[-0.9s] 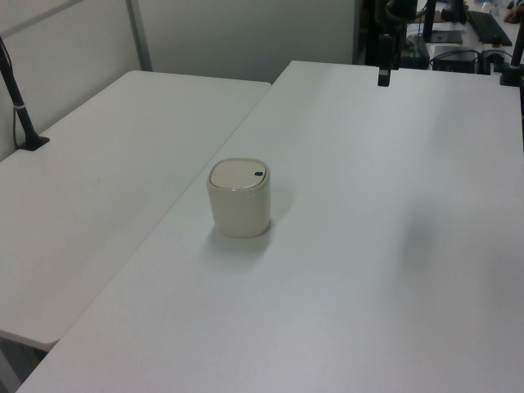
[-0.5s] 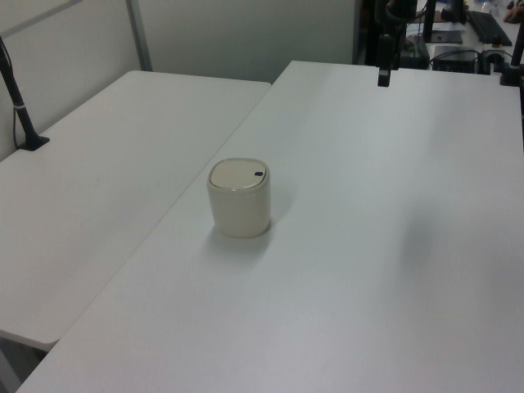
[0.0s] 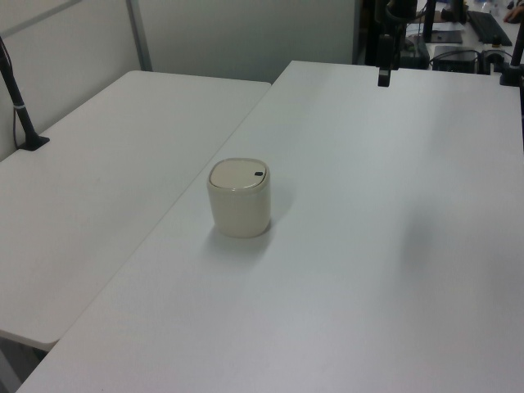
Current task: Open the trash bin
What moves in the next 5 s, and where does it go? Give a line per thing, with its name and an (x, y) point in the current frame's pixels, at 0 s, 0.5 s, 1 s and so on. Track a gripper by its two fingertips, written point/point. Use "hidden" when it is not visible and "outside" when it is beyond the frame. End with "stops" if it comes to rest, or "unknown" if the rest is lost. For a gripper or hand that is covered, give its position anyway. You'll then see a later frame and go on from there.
gripper: (393, 71)/(384, 86) (393, 71)/(384, 86) (385, 73)/(383, 89) (350, 79)/(348, 84) (299, 101)/(299, 101) (269, 139)/(269, 139) (257, 160)/(256, 160) (252, 173)/(252, 173) (248, 156)/(247, 156) (279, 106)/(279, 106) (347, 71)/(339, 73)

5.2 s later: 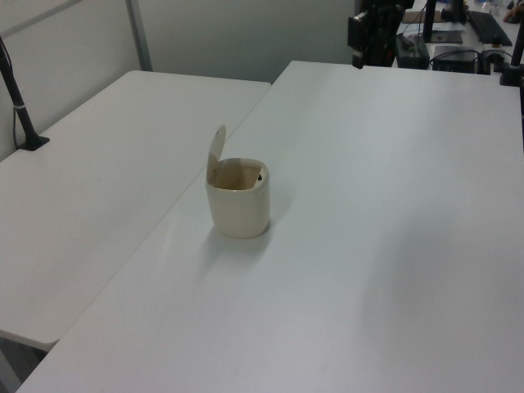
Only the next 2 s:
gripper: (374, 61)/(358, 67) (401, 50)/(384, 65) (397, 52)/(382, 62) (390, 52)/(377, 63) (391, 48)/(380, 62)

